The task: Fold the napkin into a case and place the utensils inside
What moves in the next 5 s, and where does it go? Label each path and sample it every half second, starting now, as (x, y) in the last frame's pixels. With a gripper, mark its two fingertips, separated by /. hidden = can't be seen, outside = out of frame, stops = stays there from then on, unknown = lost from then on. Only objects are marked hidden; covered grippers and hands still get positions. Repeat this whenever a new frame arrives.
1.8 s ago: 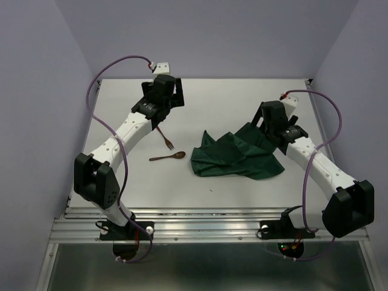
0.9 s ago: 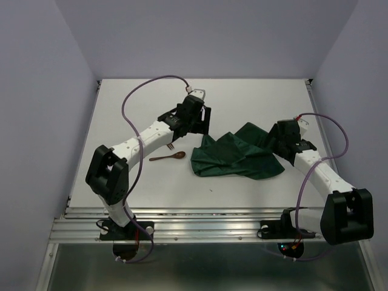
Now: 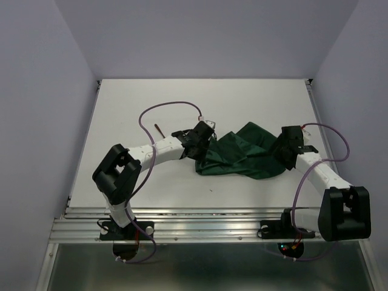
dark green cloth napkin: (241, 154) (241, 153) (240, 142) (233, 84) (231, 114) (230, 131) stops
robot's left gripper: (202, 157)/(202, 157) (204, 149)/(204, 149) (206, 140)/(206, 140) (192, 55)/(192, 55) (197, 56)/(197, 56) (191, 103)/(205, 99) (183, 134)/(192, 133) (180, 145)/(188, 143) (187, 142)/(190, 141) (183, 140)/(192, 137) (186, 137)/(186, 137)
robot's right gripper: (270, 155)/(282, 163) (267, 165)/(277, 175) (271, 168)/(271, 168) (292, 75)/(292, 75) (295, 103)/(295, 103) (275, 149)/(286, 157) (272, 142)/(283, 150) (271, 141)/(282, 150) (270, 141)/(282, 150) (270, 143)/(282, 152) (272, 146)/(287, 159)

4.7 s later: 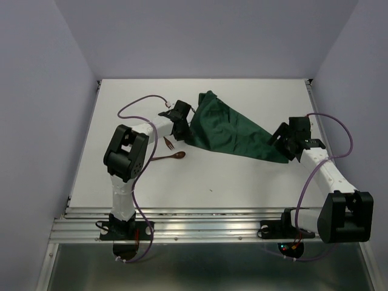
dark green cloth napkin: (231, 130) (230, 129) (229, 129) (229, 129) (229, 129) (229, 128) (233, 115) (256, 90) (266, 89) (262, 109) (249, 147)
robot's left gripper: (186, 139)/(189, 138) (185, 124)/(185, 124) (184, 119)/(184, 119) (185, 120)/(185, 120) (185, 122)/(185, 122) (184, 123)/(184, 123) (187, 88)/(187, 88) (184, 50)/(184, 50) (167, 38)/(167, 38) (165, 40)/(165, 40) (195, 94)/(195, 94)
robot's right gripper: (270, 143)/(282, 152) (277, 155)/(291, 170) (272, 159)/(282, 170) (267, 161)/(272, 167) (265, 162)/(273, 170) (272, 163)/(272, 163) (296, 93)/(296, 93) (346, 47)/(346, 47) outside outside (309, 90)/(309, 90)

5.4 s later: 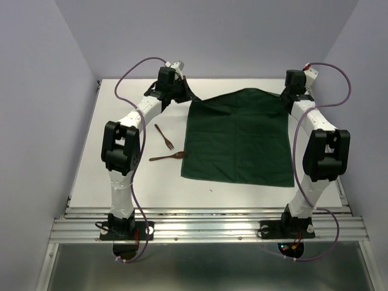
dark green cloth napkin: (238, 139) (238, 133) (237, 145) (237, 153) (237, 156) (237, 156) (238, 156) (241, 152) (243, 150) stops
wooden spoon: (169, 156) (169, 156) (169, 156) (169, 156) (169, 156) (169, 156) (169, 156) (169, 156) (169, 156) (166, 157) (152, 159)
robot's left gripper: (195, 96)/(195, 96) (193, 94)/(193, 94) (187, 111)/(187, 111) (192, 145)/(192, 145) (190, 156)/(190, 156) (183, 161)/(195, 162) (196, 137)/(200, 136) (190, 139)/(195, 139) (178, 151)/(182, 151) (182, 156)/(184, 155) (162, 151)/(165, 150)
robot's right gripper: (292, 96)/(292, 96) (291, 91)/(291, 91) (299, 116)/(299, 116) (295, 146)/(295, 146) (300, 151)/(300, 151) (291, 154)/(299, 165) (282, 152)/(282, 152) (277, 153)/(277, 153) (281, 141)/(281, 141) stops

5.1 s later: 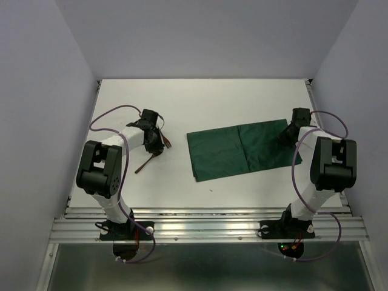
dark green cloth napkin: (244, 150) (241, 150) (239, 150) (232, 151) (228, 152) stops
robot's left gripper: (160, 151)/(162, 151) (185, 146)/(192, 145) (190, 156)/(197, 155) (179, 146)/(184, 146) (173, 148)/(180, 147) (169, 170)/(175, 168) (172, 172)/(177, 171) (175, 166)/(175, 166) (176, 160)/(176, 160) stops
robot's right gripper: (281, 142)/(281, 142) (283, 145)/(284, 146) (280, 153)/(281, 154) (265, 156)/(265, 157) (276, 136)/(287, 143) (276, 139)/(289, 147) (275, 140)/(289, 149) (279, 158)/(291, 170) (278, 170)/(286, 177) (281, 173)/(285, 178) (284, 175)/(284, 175)

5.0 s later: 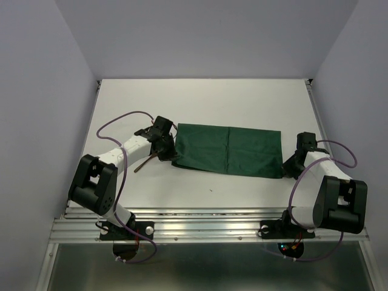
dark green cloth napkin: (229, 151) (229, 150) (229, 148) (232, 132) (232, 132) (232, 130) (231, 137) (231, 144) (232, 149) stops
robot's left gripper: (176, 159)/(176, 159) (177, 156)/(177, 156) (182, 134)/(182, 134) (184, 89)/(184, 89) (188, 88)/(188, 88) (189, 83)/(189, 83) (182, 101)/(182, 101) (180, 130)/(180, 130) (178, 149)/(178, 149) (183, 155)/(183, 155) (184, 156)/(184, 156)
robot's right gripper: (284, 175)/(284, 175) (285, 172)/(285, 172) (293, 140)/(293, 140) (295, 103)/(295, 103) (288, 96)/(288, 96) (286, 88)/(286, 88) (286, 105)/(286, 105) (284, 145)/(284, 145) (289, 156)/(289, 156) (292, 157)/(292, 157) (291, 162)/(291, 162)

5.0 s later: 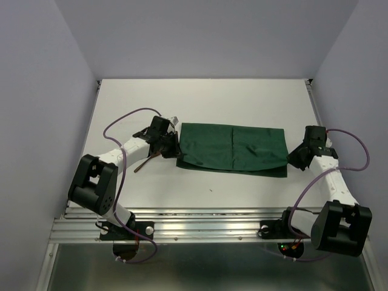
robot's left gripper: (183, 156)/(183, 156) (182, 156)/(182, 156) (182, 158)/(182, 158) (181, 161)/(181, 161) (181, 163)/(181, 163) (177, 145)/(188, 144) (214, 125)/(222, 124) (221, 128)/(228, 126) (219, 129)/(225, 127) (217, 128)/(223, 127) (216, 128)/(222, 126)
robot's right gripper: (291, 162)/(291, 162) (291, 162)/(291, 162) (289, 166)/(289, 166) (290, 165)/(290, 165) (290, 164)/(292, 167) (284, 154)/(293, 165) (244, 128)/(247, 130) (237, 126)/(238, 127) (236, 127)/(237, 128) (238, 122)/(239, 122) (255, 129)/(255, 129)

